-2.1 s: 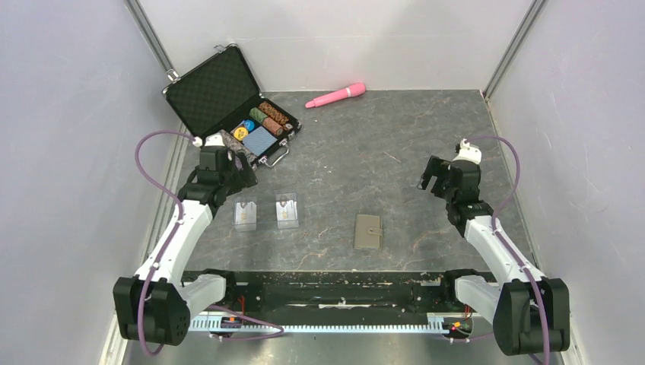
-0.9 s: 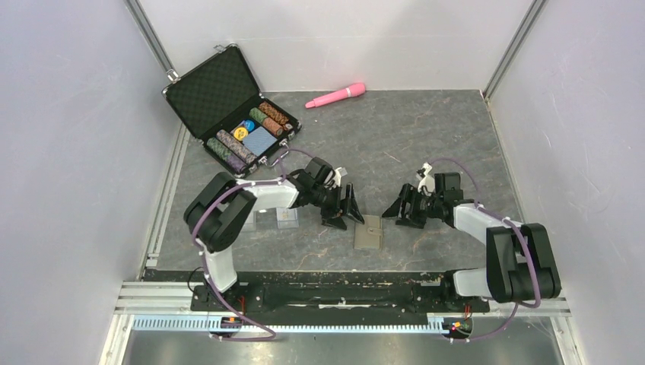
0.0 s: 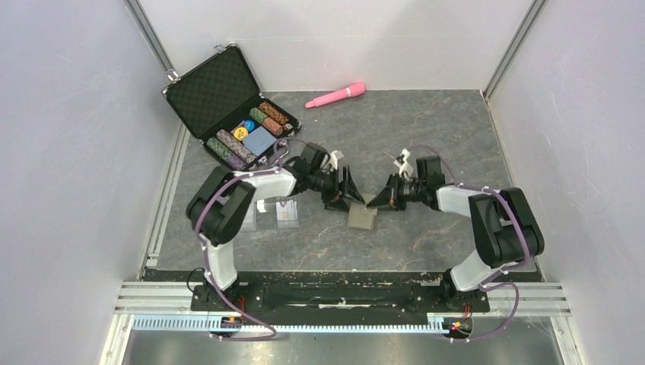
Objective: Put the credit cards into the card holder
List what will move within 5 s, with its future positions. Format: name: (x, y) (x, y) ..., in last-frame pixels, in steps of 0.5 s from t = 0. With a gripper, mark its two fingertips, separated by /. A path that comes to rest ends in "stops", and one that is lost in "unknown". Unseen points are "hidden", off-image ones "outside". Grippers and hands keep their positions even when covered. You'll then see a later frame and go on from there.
taupe card holder with blue sleeves: (363, 212) (357, 193) (351, 174) (342, 177) (331, 188) (325, 189) (328, 187) (332, 185) (333, 187) (330, 190) (325, 189)
robot's left gripper: (349, 208)/(363, 201) (336, 179)/(345, 172) (346, 176)/(346, 176) (336, 183)/(336, 183) (327, 199)/(327, 199) (323, 202)/(323, 202) (326, 193)/(326, 193) (329, 193)/(329, 193) (329, 195)/(329, 195) (329, 195)/(329, 195) (299, 170)/(325, 174)
robot's right gripper: (368, 206)/(368, 206) (362, 167)/(362, 167) (360, 164)/(361, 165) (349, 171)/(364, 172) (329, 185)/(346, 183) (330, 198)/(347, 195) (355, 210)/(375, 207) (351, 191)/(368, 188) (345, 194)/(353, 194) (343, 189)/(343, 189) (338, 165)/(338, 165)

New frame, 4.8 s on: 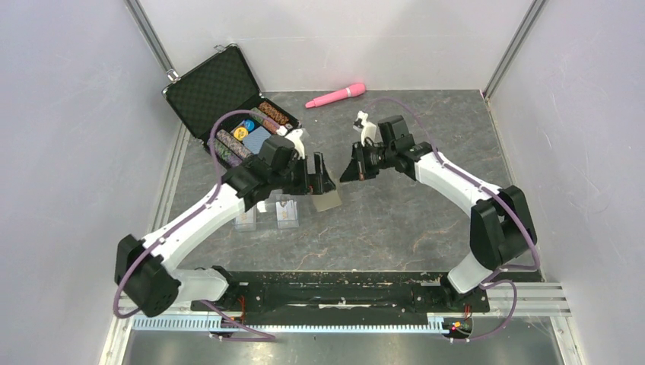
taupe card holder with blue sleeves: (326, 194) (323, 182) (338, 188) (336, 180) (331, 182) (330, 185) (333, 189) (338, 193) (336, 190) (341, 181) (341, 182)
robot's left gripper: (309, 187)/(334, 186) (294, 163)/(316, 178) (312, 165)/(325, 184) (324, 162)/(332, 175) (327, 168)/(334, 178) (324, 171)/(331, 183) (331, 174)/(331, 174) (334, 177)/(334, 177) (333, 175)/(336, 178) (301, 154)/(322, 160) (324, 184)/(332, 183)
robot's right gripper: (341, 179)/(341, 179) (337, 164)/(337, 164) (338, 170)/(338, 170) (336, 169)/(336, 169) (339, 165)/(339, 165) (338, 165)/(338, 165) (339, 168)/(341, 163) (351, 174)/(358, 163) (340, 175)/(340, 175) (346, 166)/(346, 166) (347, 166)/(347, 166)

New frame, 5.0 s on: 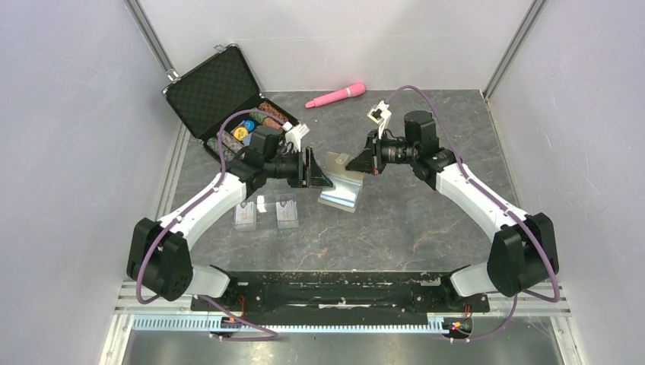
taupe card holder with blue sleeves: (341, 181) (342, 183) (343, 184) (344, 185) (345, 186) (346, 188) (347, 189) (348, 185) (351, 176) (353, 171) (354, 170)
robot's left gripper: (323, 184)/(332, 183) (323, 188)/(332, 188) (323, 190)/(332, 191) (327, 189)/(329, 189) (327, 188)/(336, 190) (331, 190)/(334, 190) (329, 186)/(339, 188) (329, 187)/(341, 190) (344, 185)/(355, 185) (347, 182)/(356, 179) (338, 184)/(348, 181)
robot's right gripper: (347, 166)/(347, 166) (347, 167)/(347, 167) (347, 169)/(347, 169) (348, 170)/(348, 170) (348, 171)/(348, 171) (349, 173)/(349, 173) (349, 174)/(349, 174) (351, 171)/(351, 171) (359, 163)/(359, 163) (361, 156)/(361, 156) (362, 155)/(362, 155)

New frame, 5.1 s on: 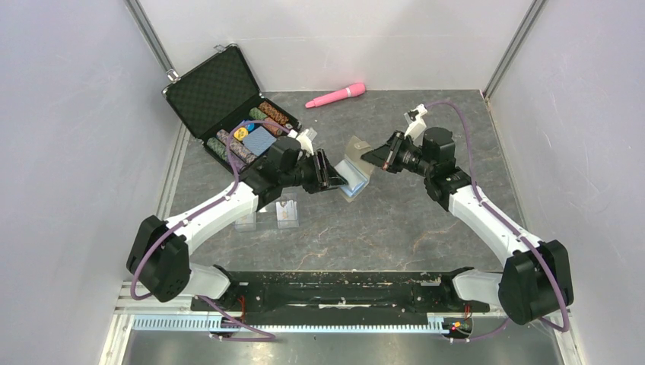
taupe card holder with blue sleeves: (354, 169) (354, 170) (355, 170) (354, 174) (351, 179) (348, 186) (345, 196) stops
robot's left gripper: (338, 185)/(347, 182) (334, 184)/(343, 181) (338, 183)/(347, 179) (342, 177)/(351, 174) (351, 160)/(359, 158) (356, 158)/(364, 157) (333, 162)/(346, 161) (321, 189)/(328, 186) (328, 201)/(336, 199) (326, 203)/(335, 201) (330, 198)/(336, 198)
robot's right gripper: (362, 156)/(362, 156) (362, 158)/(362, 158) (362, 158)/(362, 158) (362, 158)/(362, 158) (361, 162)/(361, 162) (356, 173)/(356, 173) (353, 183)/(353, 183) stops

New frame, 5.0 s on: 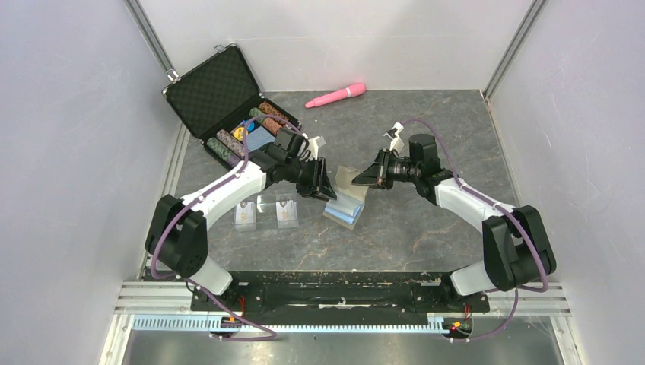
robot's left gripper: (329, 199)/(336, 198) (327, 201)/(335, 200) (332, 200)/(338, 200) (342, 190)/(352, 188) (344, 170)/(353, 170) (330, 181)/(342, 182) (328, 196)/(339, 196) (332, 197)/(344, 197) (336, 197)/(345, 197) (347, 185)/(356, 184) (349, 184)/(354, 185)

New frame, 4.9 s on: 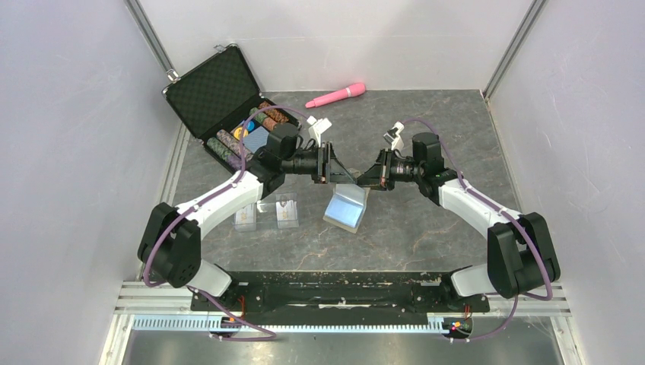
taupe card holder with blue sleeves: (348, 201) (346, 198) (345, 199) (346, 202) (344, 203) (338, 209) (341, 208) (369, 206) (380, 208) stops
robot's left gripper: (351, 181)/(356, 181) (335, 194)/(345, 197) (332, 181)/(346, 185) (342, 182)/(346, 183) (340, 182)/(340, 182) (337, 192)/(337, 192) (325, 184)/(341, 188) (301, 172)/(323, 172) (300, 176)/(321, 173) (292, 183)/(315, 178) (288, 194)/(312, 190)
robot's right gripper: (354, 184)/(354, 184) (352, 178)/(352, 178) (352, 182)/(352, 182) (353, 184)/(353, 184) (354, 176)/(360, 180) (338, 196)/(345, 194) (343, 201)/(343, 200) (375, 201)/(375, 201) (384, 204)/(390, 208) (394, 193)/(415, 199) (376, 186)/(388, 185)

